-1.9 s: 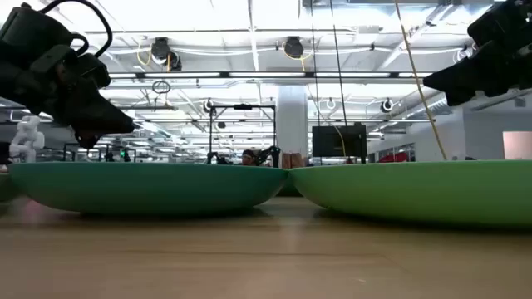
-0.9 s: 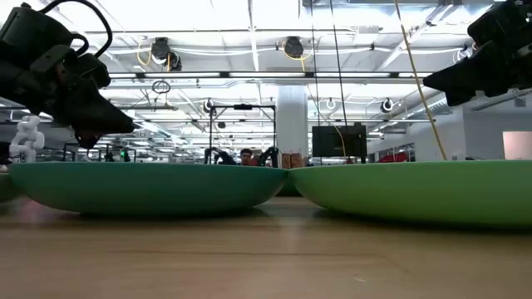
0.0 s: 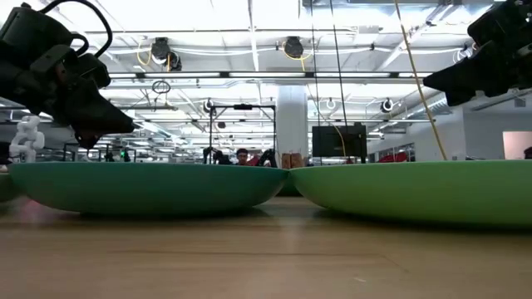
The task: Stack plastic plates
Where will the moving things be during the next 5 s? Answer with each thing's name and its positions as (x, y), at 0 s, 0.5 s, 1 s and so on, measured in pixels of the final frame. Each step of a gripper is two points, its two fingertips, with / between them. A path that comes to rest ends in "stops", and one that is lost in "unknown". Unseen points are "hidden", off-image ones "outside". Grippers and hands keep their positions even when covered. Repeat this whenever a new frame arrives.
robot's left gripper: (133, 128)/(130, 122) (138, 122)/(136, 117) (150, 60)/(147, 53) (139, 13)/(136, 6) (142, 20)/(139, 13) outside outside outside outside outside outside
robot's right gripper: (429, 89)/(427, 91) (426, 75)/(424, 77) (417, 34)/(415, 37) (383, 25)/(381, 28) (340, 40)/(339, 42) (296, 36)/(296, 38) (306, 72)/(304, 73) (330, 110)/(321, 110) (340, 167)/(329, 166) (350, 194)/(339, 195) (352, 192)/(352, 192)

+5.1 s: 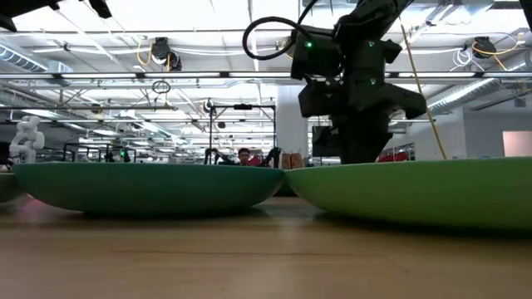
light green plate: (445, 191) (416, 162) (293, 107) (250, 82) (268, 134) (278, 162) (281, 170) (285, 178) stops
robot's left gripper: outside outside outside outside outside outside outside outside (184, 47)/(183, 42) (191, 105)/(191, 101) (201, 127)/(201, 124)
robot's right gripper: (355, 190)/(354, 190) (359, 119)/(359, 119) (305, 97)/(305, 97) (290, 88)/(290, 88) (311, 143)/(311, 143) (315, 157)/(315, 157) (318, 159)/(326, 161) (318, 128)/(325, 131) (312, 87)/(312, 92) (341, 103)/(335, 108) (339, 71)/(333, 75)

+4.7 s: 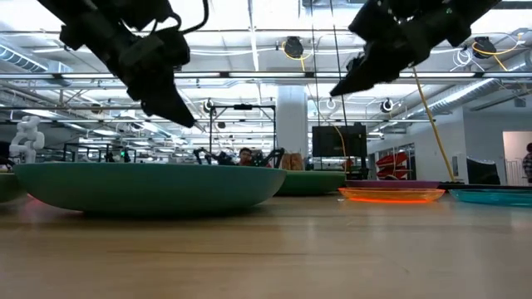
opaque teal plate: (150, 188) (150, 188) (150, 188) (150, 188) (150, 188) (155, 185) (188, 166) (255, 120) (264, 115) (271, 144) (272, 152)
robot's left gripper: (194, 125)/(194, 121) (207, 131)/(207, 130) (196, 147)/(195, 146) (193, 155)/(191, 156) (187, 187)/(183, 190) (187, 186)/(187, 186) (198, 138)/(198, 138) (218, 113)/(218, 113) (225, 108)/(225, 108) (233, 134)/(234, 134) (236, 134)/(237, 134)
robot's right gripper: (337, 88)/(331, 92) (340, 73)/(334, 77) (342, 76)/(336, 80) (342, 76)/(337, 81) (344, 78)/(338, 84) (344, 79)/(338, 84) (344, 79)/(339, 84) (344, 79)/(339, 84) (344, 79)/(339, 84) (349, 85)/(343, 90) (349, 85)/(343, 90)

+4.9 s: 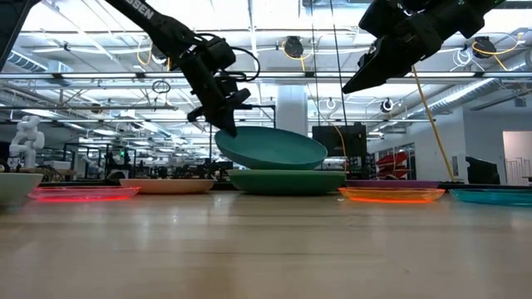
opaque teal plate: (271, 150) (277, 159) (283, 167) (288, 174) stops
peach plate: (167, 186) (167, 186) (167, 186) (167, 186) (167, 186) (167, 186) (167, 186) (167, 186) (168, 186) (173, 179) (192, 143)
robot's left gripper: (235, 135)/(236, 134) (240, 133)/(241, 133) (236, 135)/(244, 132) (233, 122)/(238, 118) (211, 116)/(208, 115) (196, 152)/(192, 155) (195, 159)/(191, 161) (180, 182)/(177, 185) (174, 189)/(172, 192) (174, 187)/(174, 187) (195, 131)/(195, 131)
robot's right gripper: (349, 85)/(343, 90) (348, 85)/(343, 90) (348, 85)/(343, 90) (346, 86)/(344, 93) (350, 85)/(349, 95) (350, 95)/(352, 102) (361, 112)/(365, 117) (348, 101)/(354, 107) (344, 106)/(351, 112) stops

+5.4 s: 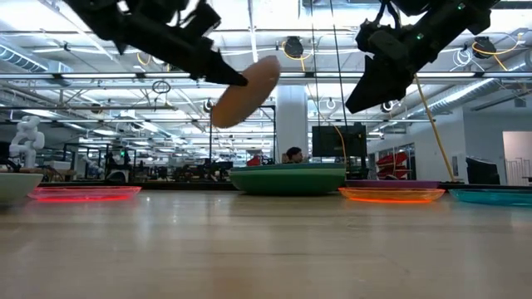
peach plate: (246, 92) (257, 139) (265, 150) hidden hidden hidden hidden hidden hidden hidden hidden
pale gray-green plate: (2, 188) (2, 188) (2, 188) (2, 188) (2, 188) (2, 188) (2, 188) (3, 187) (8, 181) (13, 175) (83, 56)
robot's left gripper: (247, 81)/(247, 81) (263, 135)/(263, 135) (270, 134)/(271, 135) (272, 133)/(274, 134) (242, 116)/(242, 114) (126, 116)/(116, 109) outside outside outside outside outside
robot's right gripper: (346, 105)/(350, 110) (349, 107)/(352, 112) (348, 107)/(352, 112) (348, 107)/(351, 111) (347, 107)/(352, 111) (343, 90)/(346, 98) (338, 81)/(341, 90) (335, 76)/(337, 85) (335, 77)/(337, 85) (338, 76)/(338, 83) (333, 31)/(321, 42)

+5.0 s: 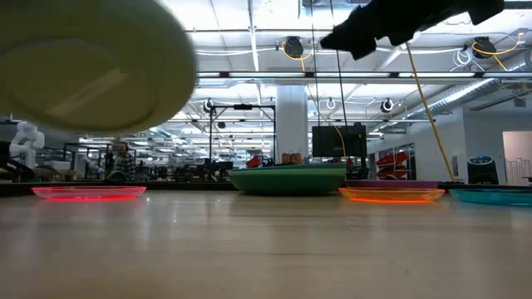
pale gray-green plate: (83, 56) (169, 51) (171, 51) (197, 53) (222, 58) (259, 67) (278, 119) (285, 146) (286, 159) (287, 167) (287, 167)
robot's left gripper: outside (141, 25)/(140, 25) (146, 23)/(145, 23) (171, 26)/(170, 25) (188, 37)/(176, 34) (168, 17)/(161, 21) (167, 40)/(168, 43) (167, 57)/(169, 60) (171, 52)/(173, 56) (182, 47)/(186, 50) (189, 43)/(192, 46)
robot's right gripper: (333, 31)/(321, 42) outside outside/(254, 1) (258, 40)/(248, 41) (257, 52)/(257, 51) (276, 67)/(275, 67) (278, 113)/(278, 113) (282, 137)/(282, 137) (281, 133)/(285, 134) (289, 130)/(300, 137) (374, 148)/(386, 148)

